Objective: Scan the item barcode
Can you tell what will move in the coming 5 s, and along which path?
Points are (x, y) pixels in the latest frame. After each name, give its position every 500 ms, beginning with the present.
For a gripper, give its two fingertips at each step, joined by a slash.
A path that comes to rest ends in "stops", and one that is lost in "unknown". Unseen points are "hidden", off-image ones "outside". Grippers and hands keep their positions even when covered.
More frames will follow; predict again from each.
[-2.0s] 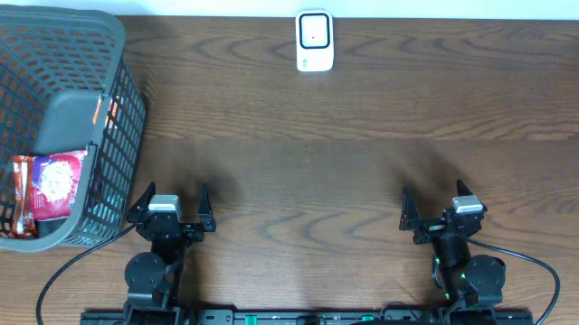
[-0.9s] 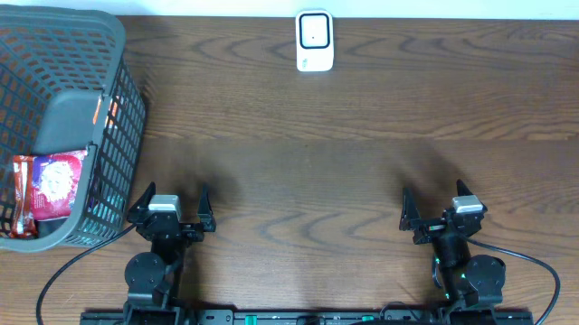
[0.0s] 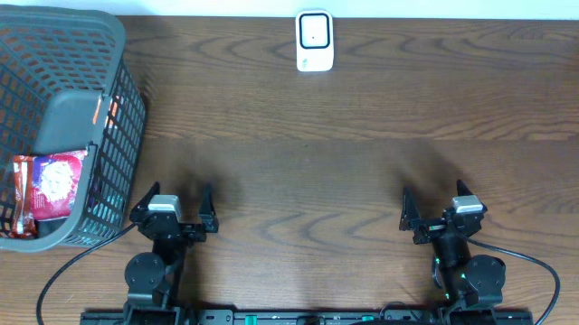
pink and purple packet: (58, 185) (58, 185) (58, 185) (58, 185) (58, 185) (58, 185) (58, 185) (58, 185) (58, 185) (16, 86) (80, 18)
red-brown snack bar: (24, 196) (24, 196) (24, 196) hidden (24, 196) hidden hidden hidden hidden (48, 190) hidden
robot's left gripper: (160, 184)/(207, 185) (162, 166)/(214, 185) (77, 77)/(156, 84) outside outside/(16, 77) (18, 155)/(65, 133) (48, 183)/(94, 165) (57, 186)/(99, 171) (79, 181)/(82, 180) (2, 67)/(8, 64) outside

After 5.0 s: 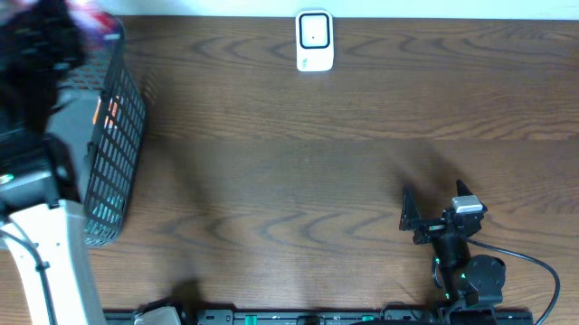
pink and purple packet: (80, 18) (238, 75) (309, 103) (321, 113) (331, 120) stops
red-brown snack bar: hidden (48, 190) hidden hidden hidden (48, 190) (48, 190) (49, 190) (52, 190) (43, 126) (98, 35)
robot's left gripper: outside (277, 63)/(282, 62) (314, 111)/(341, 110) (263, 55)/(300, 50) (34, 58)/(78, 33) outside/(28, 119) (10, 180)/(48, 160) (35, 196)/(70, 179) (55, 202)/(60, 199) (50, 146)/(51, 145) (104, 2)/(106, 2)

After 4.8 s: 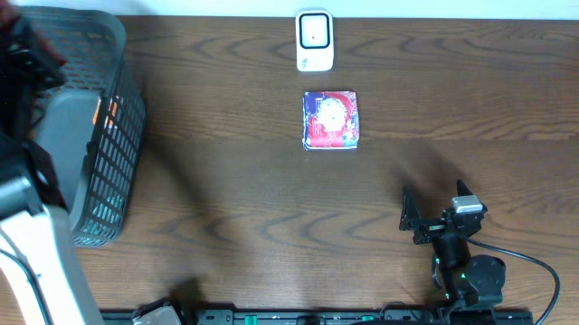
red-brown snack bar: (27, 32) (204, 41) (284, 86) (290, 114) stops
robot's left gripper: (23, 26)/(25, 26) (240, 31)/(242, 31) (295, 93)/(298, 93) (282, 101)/(298, 100) (150, 26)/(183, 16) outside (31, 204)/(56, 176) (58, 217)/(87, 182) (72, 229)/(88, 185) (92, 223)/(92, 180) (87, 216)/(85, 183)

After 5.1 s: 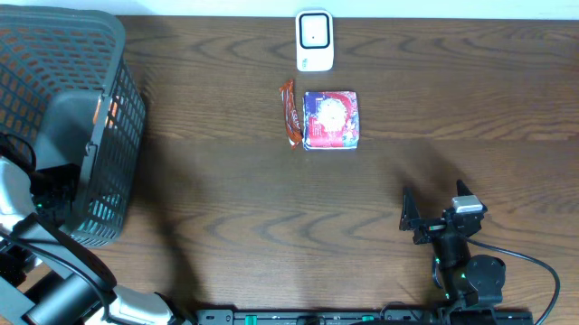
teal wrapped packet: (92, 214) (89, 214) (57, 163) (26, 91) (157, 56) (259, 97) (264, 125) stops
robot's left gripper: (83, 219)/(82, 187) (90, 225)/(89, 195) (80, 191)/(79, 188) outside (194, 30)/(196, 29) (259, 96)/(261, 96) (259, 119)/(280, 121) (182, 34)/(217, 28) outside/(14, 34) (29, 102)/(59, 82) (60, 114)/(92, 100)

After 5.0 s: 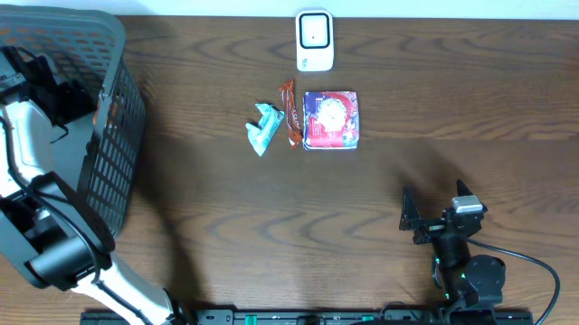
small orange and white packet: (105, 112) (105, 112) (105, 112) (105, 112) (105, 112) (105, 112) hidden hidden hidden (208, 39) (282, 103)
robot's left gripper: (60, 114)/(92, 100) (77, 111)/(105, 101) (99, 107)/(120, 101) (98, 107)/(116, 102) (66, 97)/(101, 86) (83, 112)/(114, 101) (102, 115)/(109, 112) (75, 107)/(81, 104) (24, 43)/(30, 37) (224, 42)/(231, 40) (280, 98)/(295, 97)

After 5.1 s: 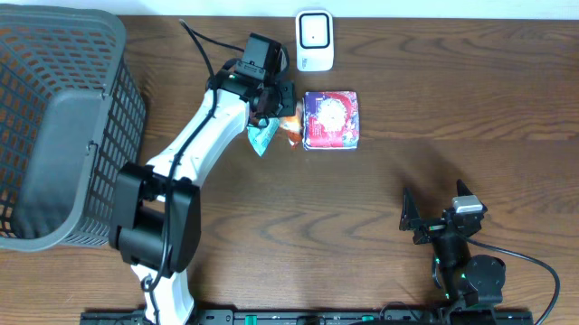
pink and purple packet: (331, 120) (331, 120) (331, 120) (331, 120) (331, 120) (331, 120) (331, 120) (331, 120) (331, 120) (331, 120) (354, 127)
small orange and white packet: (291, 117) (293, 115) (293, 115) (293, 115) (293, 115) (293, 115) (293, 115) (293, 115) (293, 115) (293, 115) (307, 116)
robot's left gripper: (278, 104)/(294, 103) (245, 89)/(286, 87) (215, 112)/(261, 107) stops
robot's right gripper: (406, 188)/(454, 181) (406, 188)/(454, 181) (406, 188)/(454, 181) (388, 198)/(424, 176) (403, 174)/(453, 150) (375, 130)/(414, 117) (368, 131)/(405, 124) (370, 102)/(407, 103) (346, 112)/(370, 118) (344, 128)/(344, 128) (408, 124)/(408, 124)

